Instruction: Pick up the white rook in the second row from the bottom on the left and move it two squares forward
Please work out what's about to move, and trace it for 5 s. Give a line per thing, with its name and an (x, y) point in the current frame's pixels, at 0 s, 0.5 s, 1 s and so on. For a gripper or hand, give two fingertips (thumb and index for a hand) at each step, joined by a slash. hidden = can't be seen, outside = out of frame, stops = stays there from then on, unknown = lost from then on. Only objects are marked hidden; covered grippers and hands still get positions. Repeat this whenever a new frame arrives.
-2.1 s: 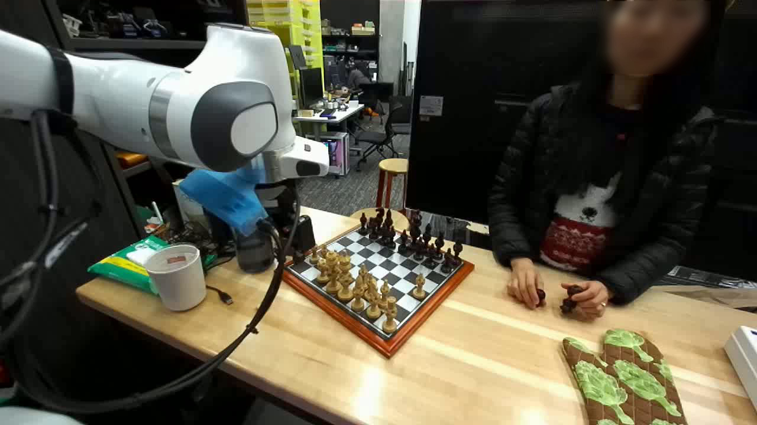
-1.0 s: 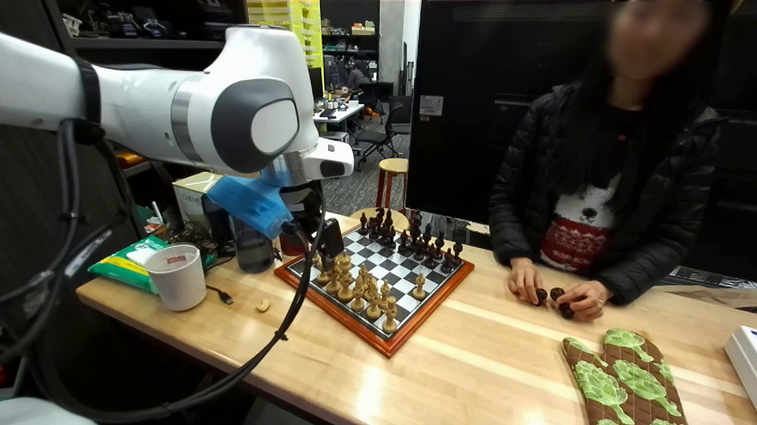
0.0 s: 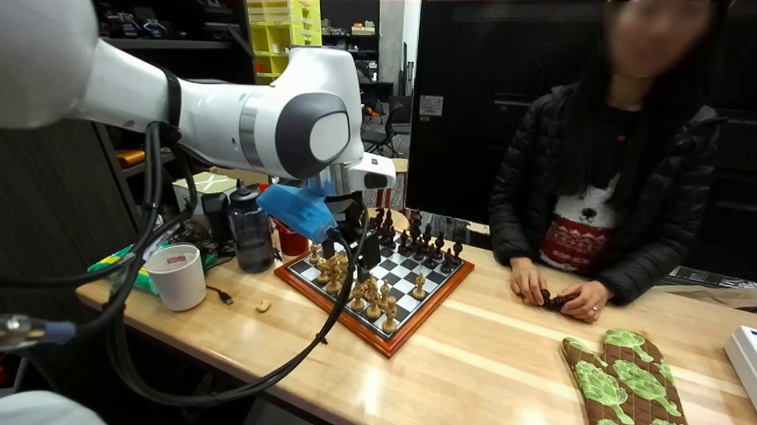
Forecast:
hand on the left: (545, 289)/(541, 303) (545, 289)/(541, 303) (545, 288)/(538, 302) (543, 286)/(531, 298) (578, 282)/(565, 296) (621, 277)/(610, 294) (665, 272)/(654, 292) (681, 262)/(672, 287) (693, 251)/(687, 282) (704, 239)/(701, 275) (702, 211)/(719, 241)
hand on the right: (559, 294)/(562, 308) (556, 294)/(561, 306) (558, 293)/(564, 302) (568, 287)/(571, 296) (606, 278)/(604, 289) (650, 269)/(644, 281) (694, 260)/(684, 274) outside outside outside outside
gripper: (364, 280)/(333, 259) (376, 280)/(344, 259) (390, 286)/(359, 265) (400, 295)/(369, 272) (406, 299)/(374, 274) (410, 290)/(379, 268) (408, 289)/(378, 267) (408, 295)/(379, 273) (410, 301)/(381, 278) (411, 306)/(382, 283) (402, 307)/(385, 293)

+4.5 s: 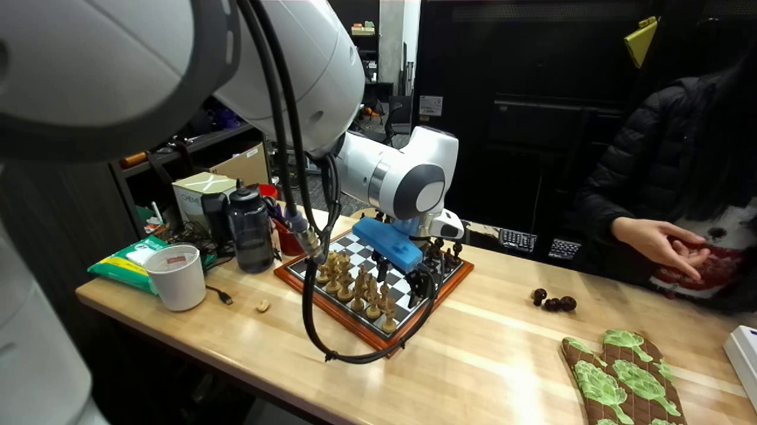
light wooden chess piece: (386, 295) (386, 295) (387, 294) (387, 289) (384, 268) (390, 261) (393, 266) (396, 268) (398, 273) (400, 276) (401, 279)
large dark chess piece: (559, 305) (559, 305) (559, 305) (559, 305) (559, 305) (559, 305) (559, 305) (559, 305) (564, 306) (578, 320) (592, 334)
hand on the left: (704, 241)/(700, 277) (703, 213)/(718, 243) (701, 185)/(735, 209) (699, 163)/(748, 182) (695, 164)/(744, 185) (687, 172)/(733, 187) (682, 186)/(727, 206) (699, 226)/(732, 252) (644, 266)/(655, 289) (597, 299)/(588, 317) (586, 277)/(575, 292)
hand on the right: outside outside outside outside outside outside outside outside outside (635, 289)/(622, 294) (608, 295)/(600, 303)
gripper: (411, 306)/(382, 283) (403, 307)/(385, 292) (397, 305)/(389, 299) (392, 297)/(384, 291) (390, 271)/(382, 267) (397, 267)/(388, 264) (402, 268)/(393, 266) (404, 270)/(395, 269) (405, 276)/(396, 274) stops

